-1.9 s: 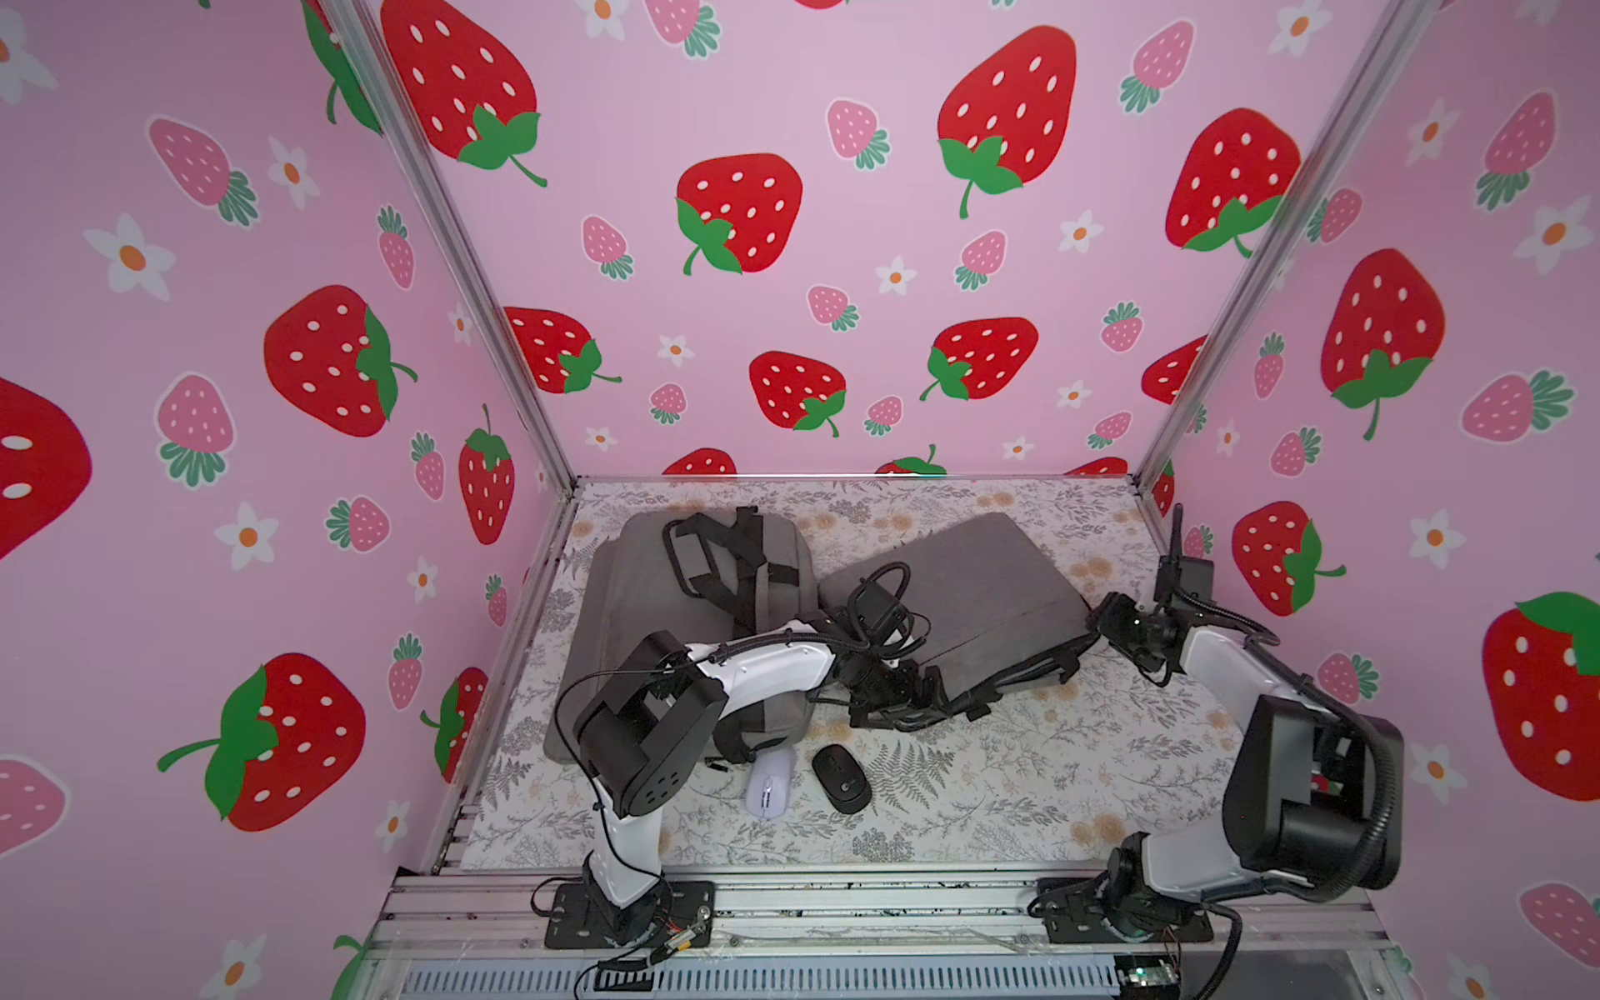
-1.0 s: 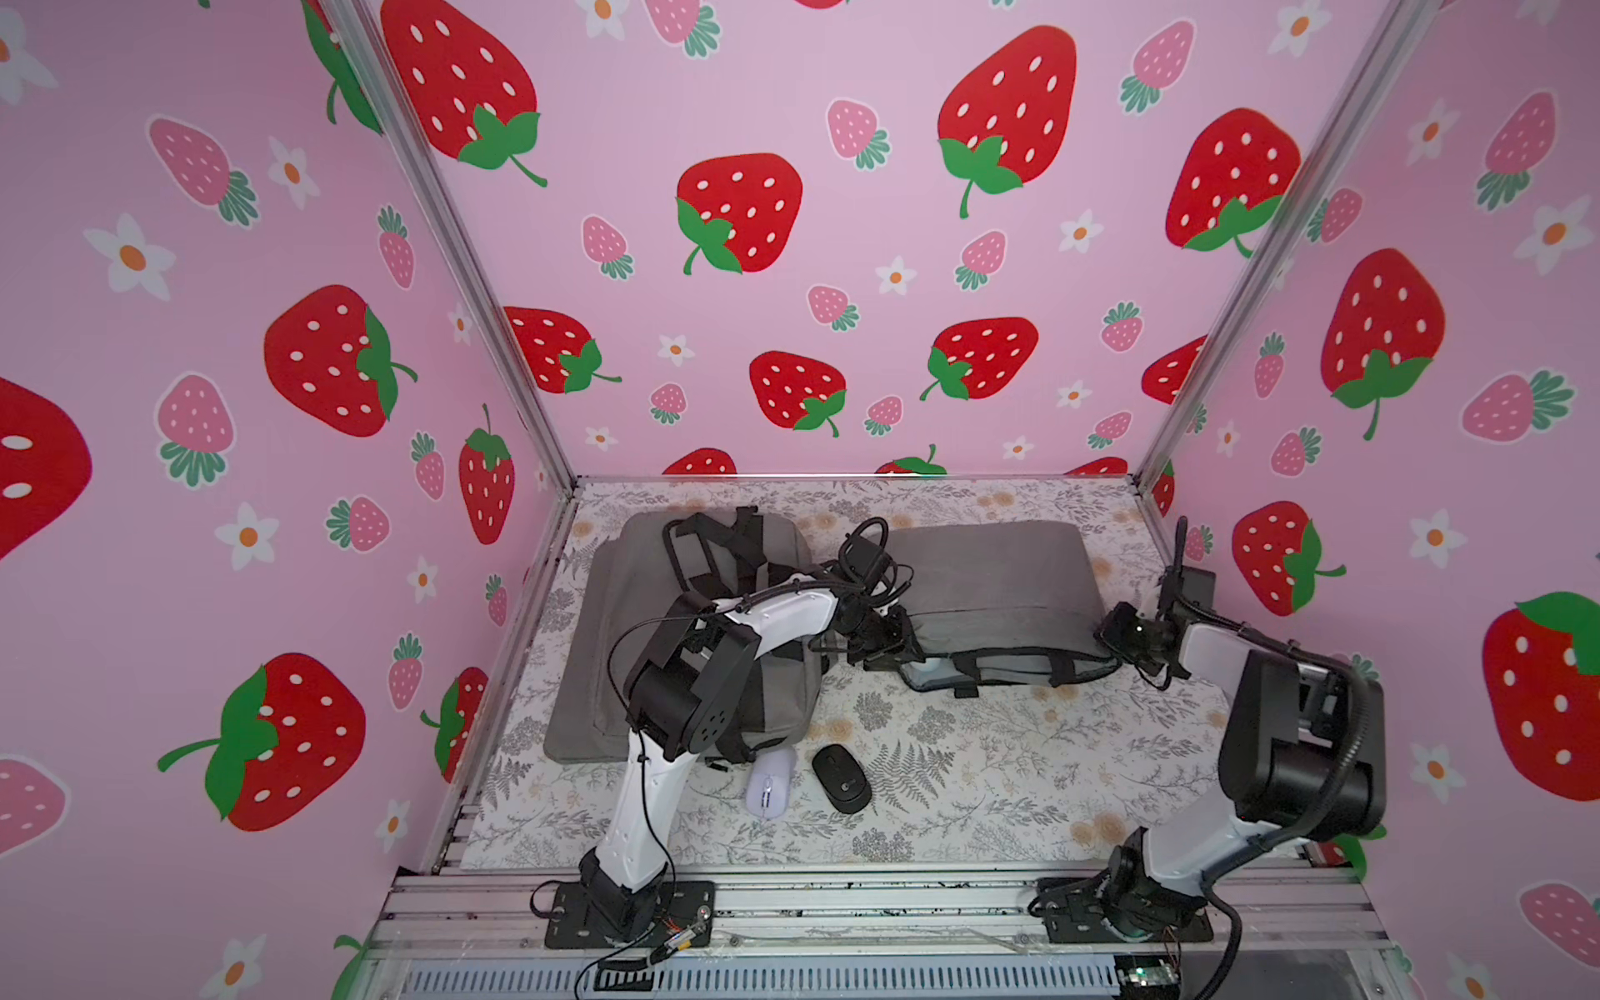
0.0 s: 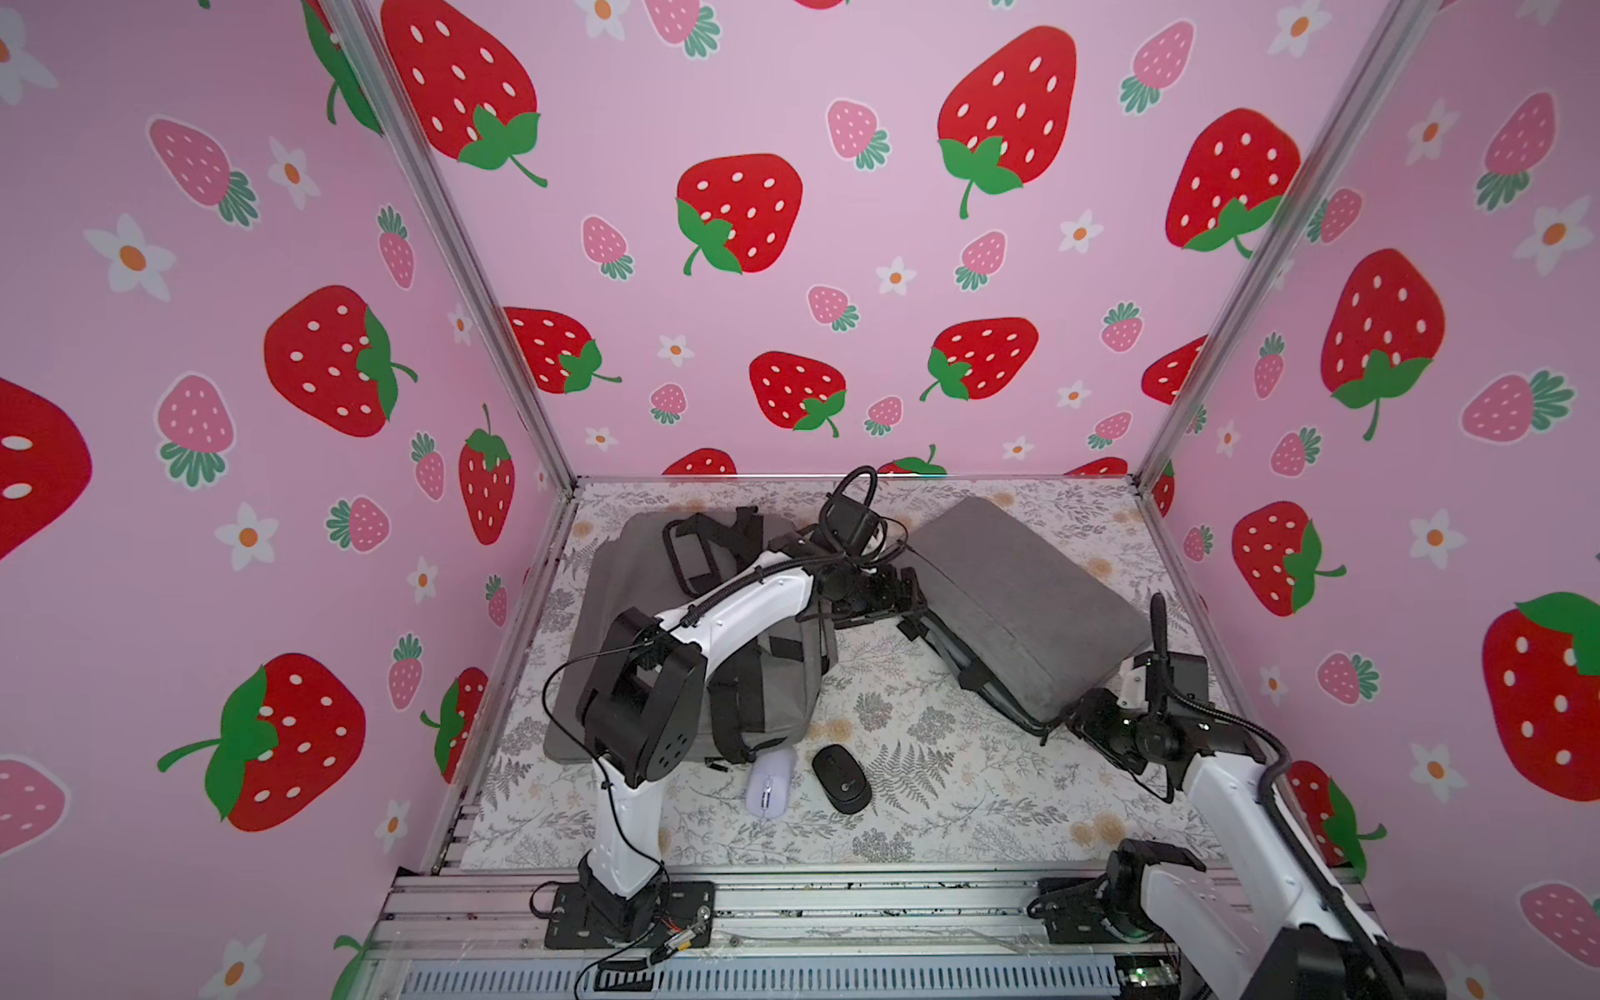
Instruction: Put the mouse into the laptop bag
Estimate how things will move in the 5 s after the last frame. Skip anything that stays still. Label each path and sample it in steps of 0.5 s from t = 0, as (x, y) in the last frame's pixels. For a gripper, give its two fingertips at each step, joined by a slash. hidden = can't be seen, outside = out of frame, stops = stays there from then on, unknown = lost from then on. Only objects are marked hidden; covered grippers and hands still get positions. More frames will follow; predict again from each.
plain grey laptop bag: (1017, 607) (1001, 602) (990, 598) (983, 595) (983, 595) (984, 595) (1001, 599) stops
robot's left gripper: (877, 617)/(926, 605) (952, 733)/(991, 744) (982, 734)/(1006, 742) (991, 722)/(1015, 730) (982, 707)/(1009, 718) (994, 700)/(996, 701) (984, 715)/(985, 716) (981, 711)/(982, 712) (996, 716)/(997, 717) (996, 715)/(996, 715) (955, 683)/(955, 683)
robot's right gripper: (1061, 712)/(1082, 732) (1046, 709)/(1047, 709) (1020, 703)/(1020, 703) (1006, 699)/(1006, 699) (1002, 695)/(1002, 695) (1006, 689)/(1007, 689) (1048, 705)/(1048, 705) (1050, 692)/(1072, 717) (1016, 712)/(1043, 739) (1034, 706)/(1035, 707) (1088, 703)/(1089, 704)

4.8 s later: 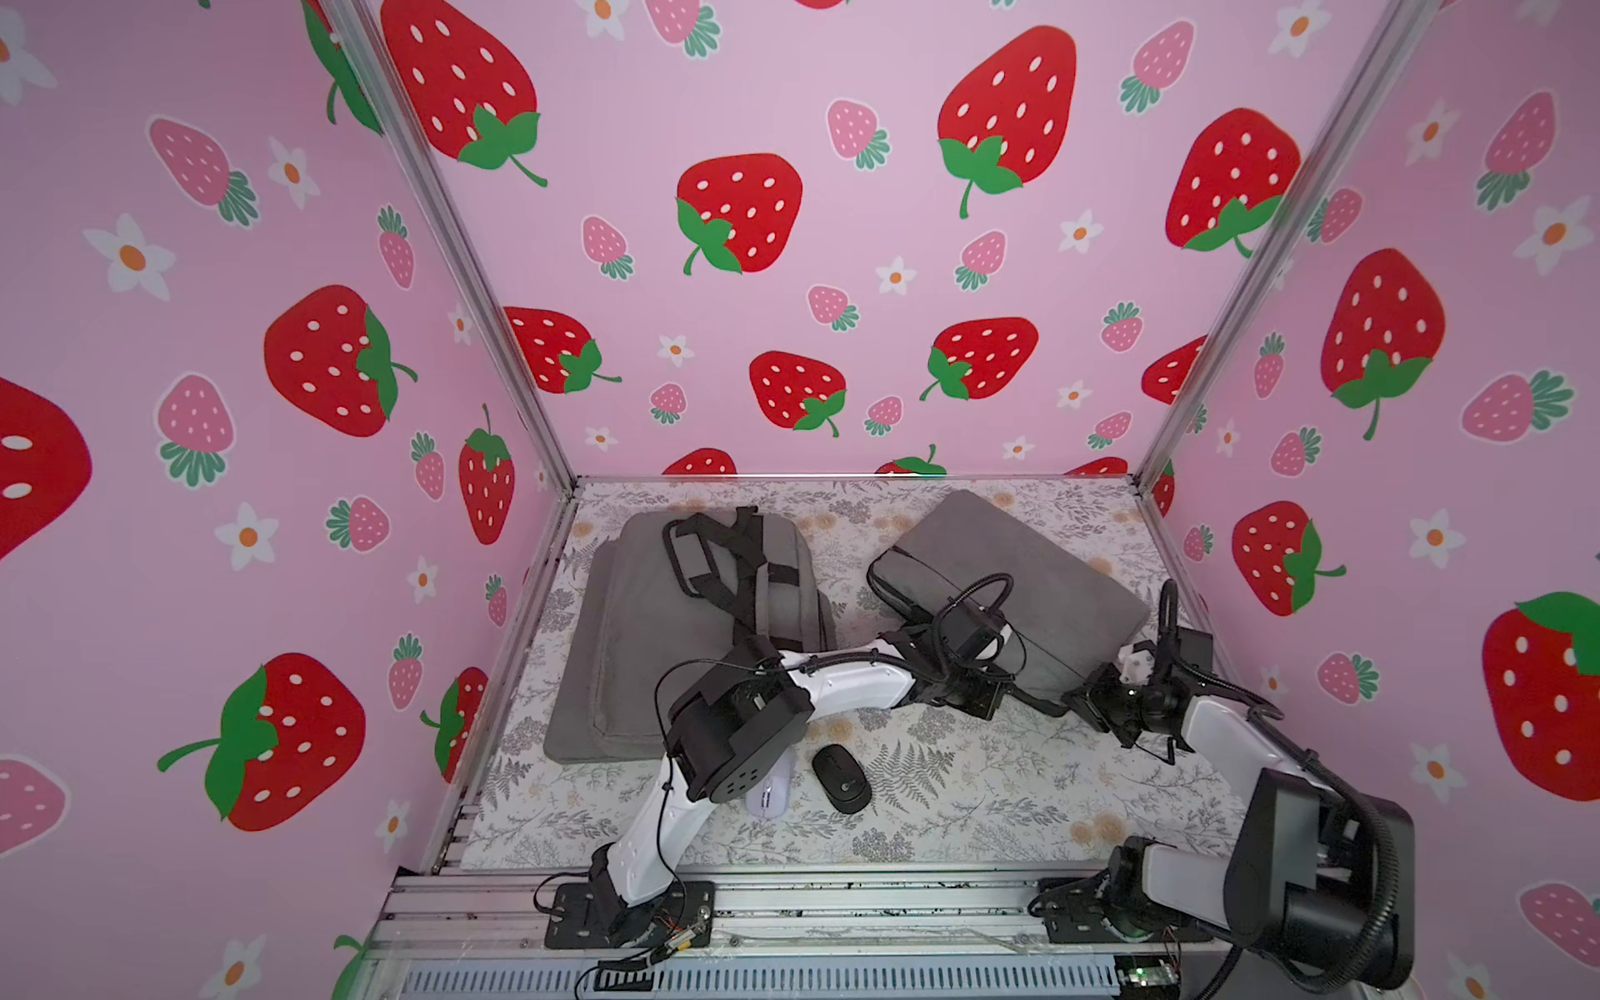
plain grey laptop bag: (1008, 595) (989, 597) (970, 600) (977, 597) (985, 595) (992, 592) (992, 592) (994, 596) (1000, 599) (1011, 604) (1018, 609)
robot's left gripper: (996, 699)/(996, 700) (916, 668)/(917, 668) (946, 696)/(947, 696) (966, 707)/(966, 707) (977, 712)/(978, 712) (962, 726)/(963, 726) (975, 726)/(975, 726) (986, 733)/(986, 733) (986, 726)/(987, 726) (986, 718)/(986, 718) (998, 720)/(998, 720)
robot's right gripper: (1067, 699)/(1068, 700) (1114, 672)/(1115, 673) (1073, 627)/(1100, 646) (1033, 676)/(1068, 706) (982, 668)/(997, 683) (1043, 647)/(1044, 648) (1034, 644)/(1053, 665) (994, 690)/(1018, 712) (1005, 693)/(1006, 695) (1034, 704)/(1035, 707) (1042, 698)/(1049, 706)

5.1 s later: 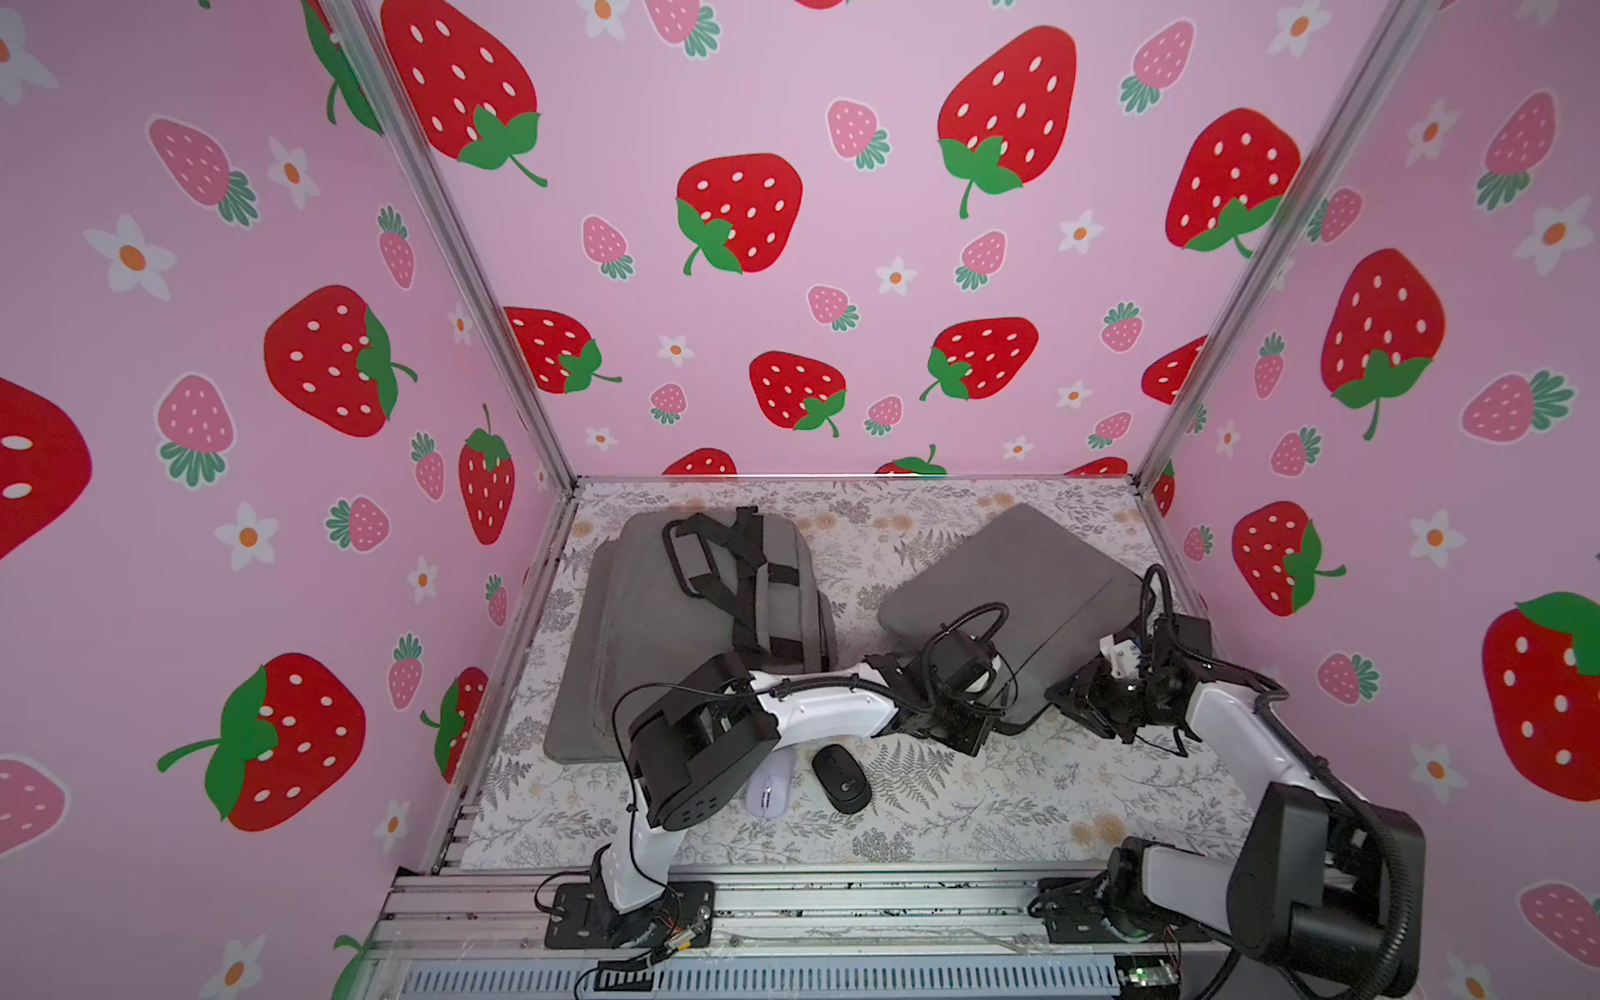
plain grey laptop bag: (1015, 610) (1015, 610) (1015, 610) (1023, 612) (1032, 615) (1034, 615) (1038, 606) (1054, 595) (1066, 592) stops
robot's left gripper: (984, 732)/(985, 733) (1001, 746)/(1001, 746) (997, 743)/(998, 743) (982, 726)/(982, 726) (873, 651)/(910, 654) (898, 612)/(942, 613) (943, 630)/(946, 630) (987, 635)/(990, 635) (974, 643)/(1009, 649) (888, 573)/(937, 577) (669, 583)/(727, 559)
robot's right gripper: (1045, 694)/(1057, 708) (1002, 722)/(1028, 744) (1017, 726)/(1018, 727) (1041, 721)/(1042, 722) (1058, 725)/(1059, 726) (1066, 730)/(1067, 732) (1086, 708)/(1087, 709) (1132, 674)/(1140, 681) (1145, 624)/(1176, 647) (1091, 581)/(1128, 591) (864, 590)/(893, 585)

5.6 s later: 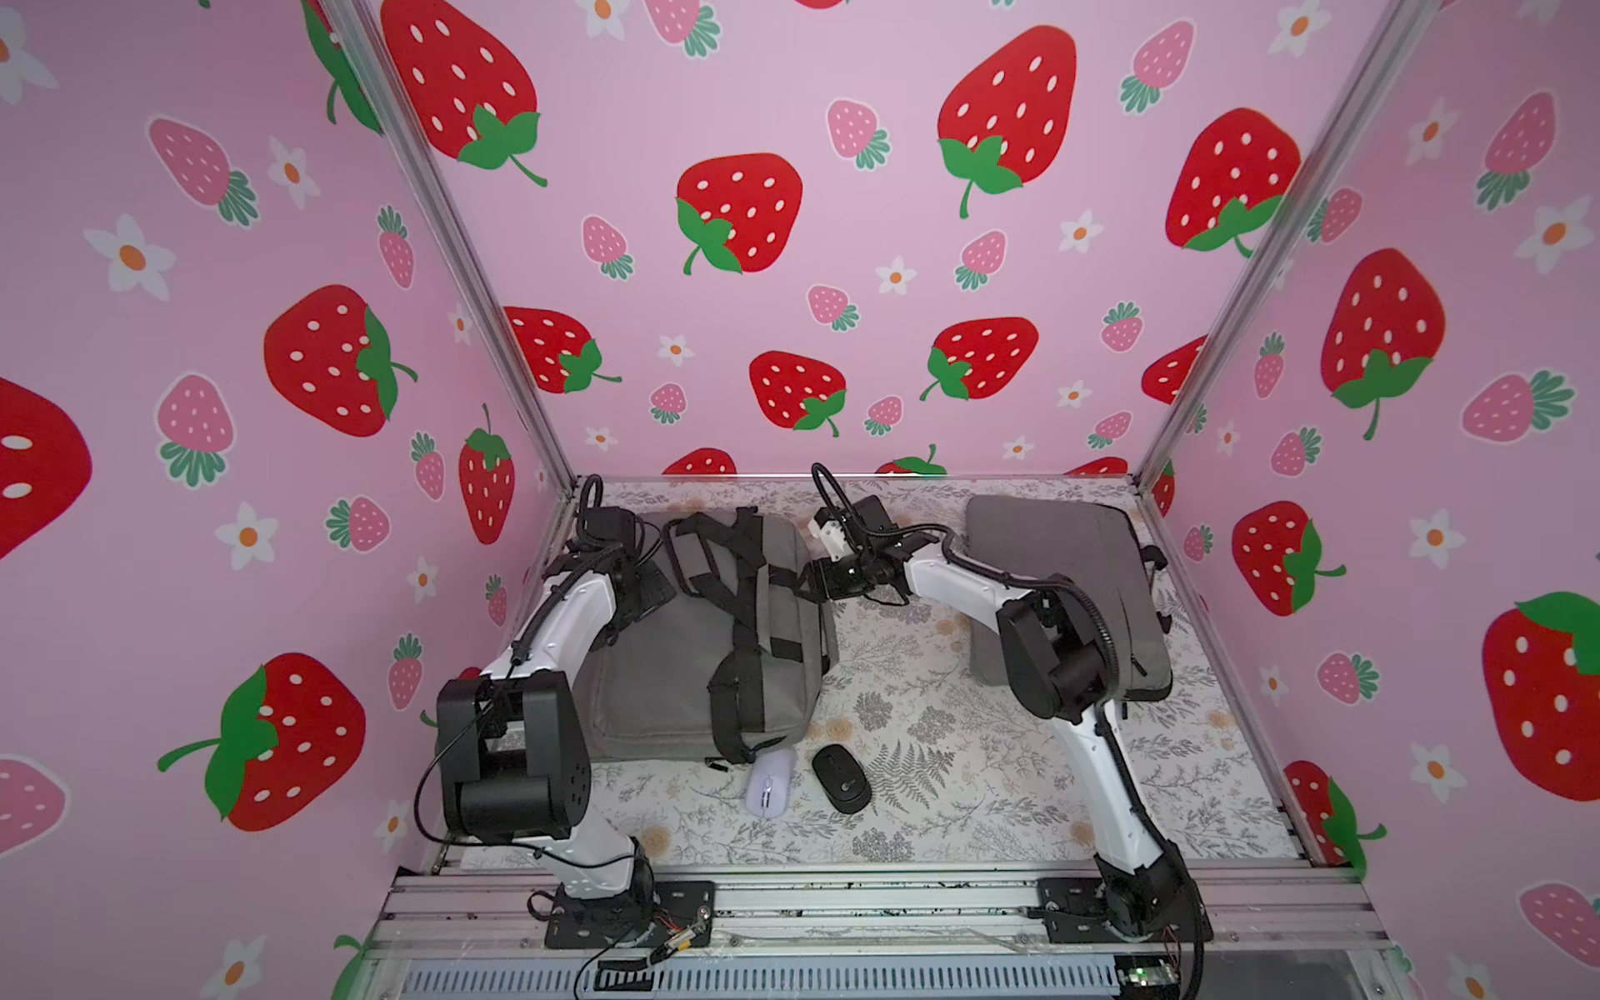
grey laptop bag with black straps: (710, 630) (725, 624) (840, 564) (890, 571) (917, 597) (937, 601) (948, 600) stops
robot's left gripper: (603, 630)/(654, 595) (638, 605)/(639, 604) (759, 509)/(761, 508) (866, 547)/(869, 546) (817, 526)/(860, 516) (797, 665)/(842, 655) (842, 664)/(849, 662) stops
robot's right gripper: (794, 590)/(817, 589) (806, 580)/(806, 580) (930, 530)/(931, 530) (1021, 600)/(1022, 600) (988, 604)/(1022, 606) (919, 693)/(922, 692) (875, 711)/(878, 710) (868, 725)/(874, 722) (868, 726)/(885, 719) (871, 713)/(873, 712) (900, 693)/(900, 693)

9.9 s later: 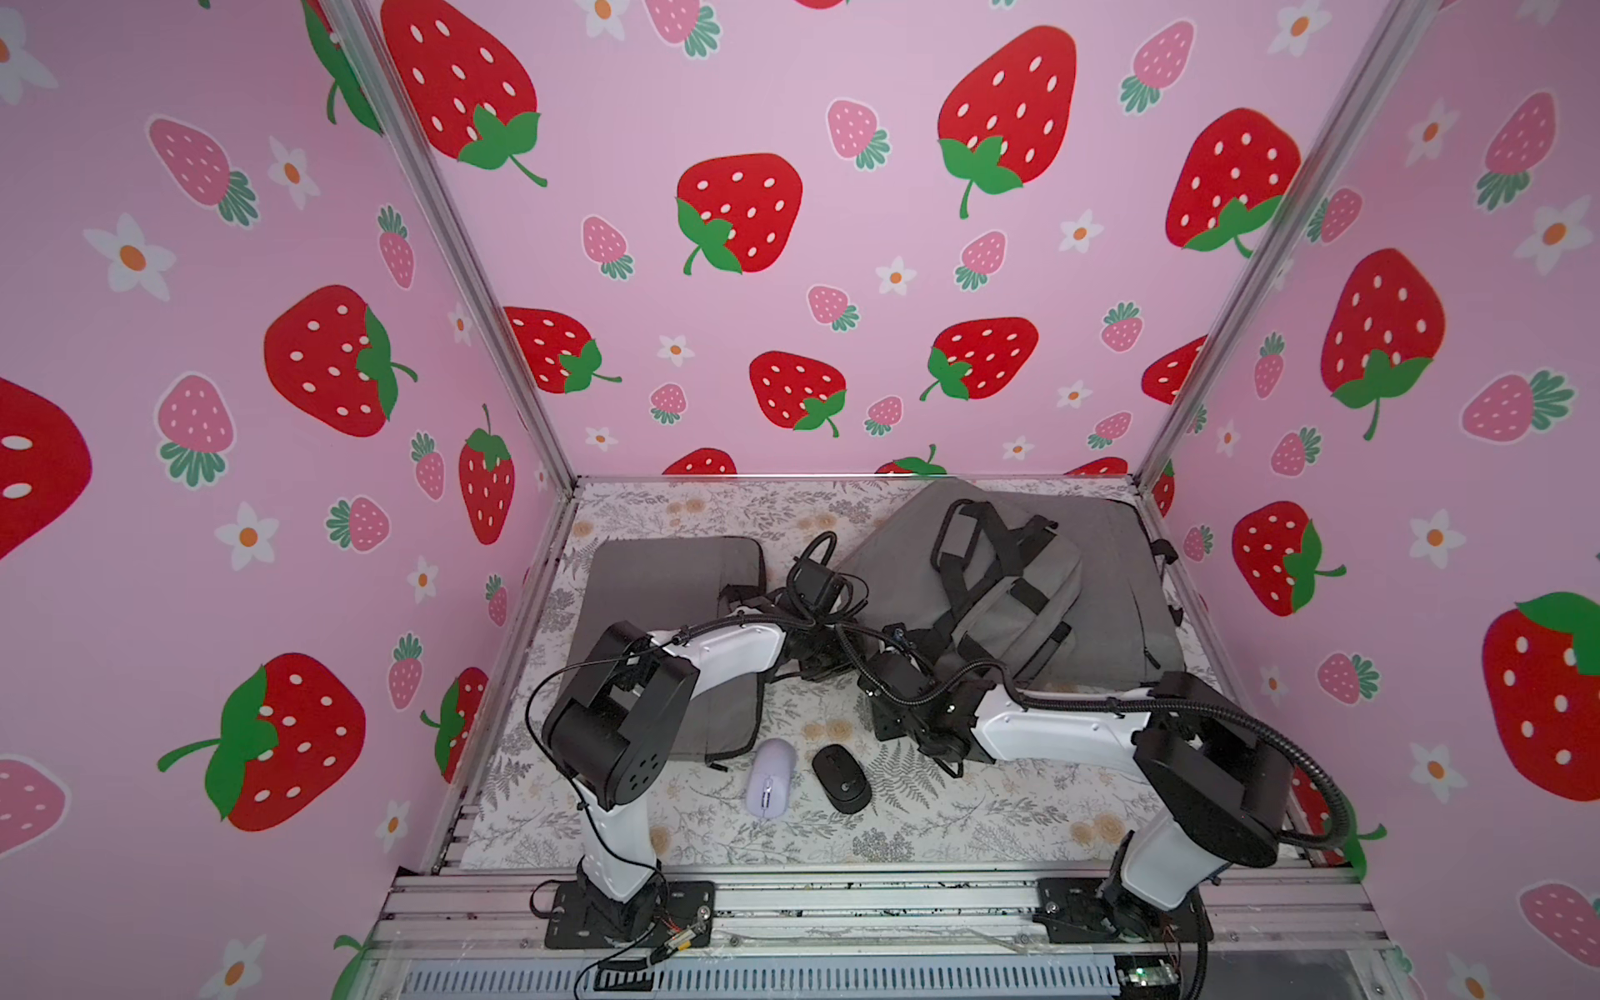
robot's right gripper: (888, 694)/(895, 694) (901, 698)/(907, 697) (956, 729)/(956, 729) (872, 739)/(893, 729) (859, 716)/(875, 710) (867, 705)/(882, 700) (858, 718)/(889, 710) (869, 717)/(892, 713) (882, 711)/(890, 711) (897, 709)/(897, 708) (952, 720)/(952, 720)

